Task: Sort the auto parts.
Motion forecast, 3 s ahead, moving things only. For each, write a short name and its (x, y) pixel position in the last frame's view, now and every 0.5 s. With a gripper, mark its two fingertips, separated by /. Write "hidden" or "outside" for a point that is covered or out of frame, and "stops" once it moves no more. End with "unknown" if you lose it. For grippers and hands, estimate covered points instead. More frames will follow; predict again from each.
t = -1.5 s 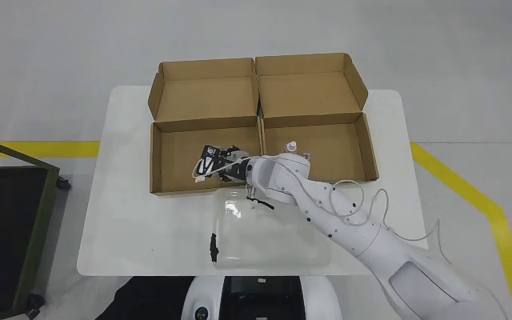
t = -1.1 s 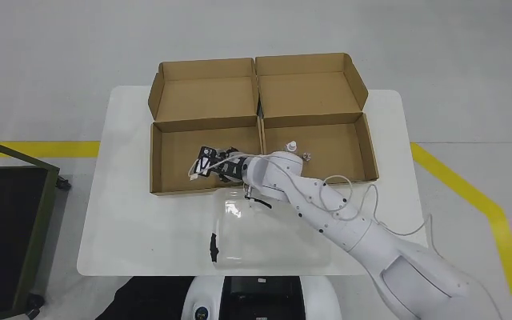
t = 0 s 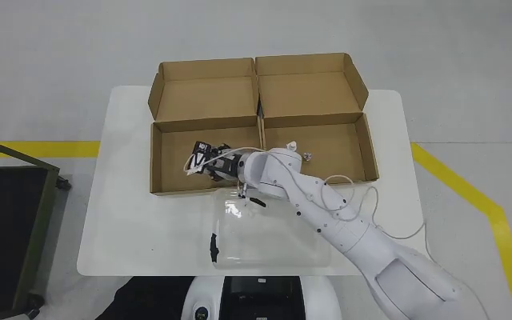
robot's right gripper: (199, 170)/(207, 147) (206, 173)/(226, 128) (256, 154)/(295, 104) (305, 154)/(352, 114) (337, 174)/(385, 141) (355, 183)/(405, 152) (354, 183)/(405, 152)

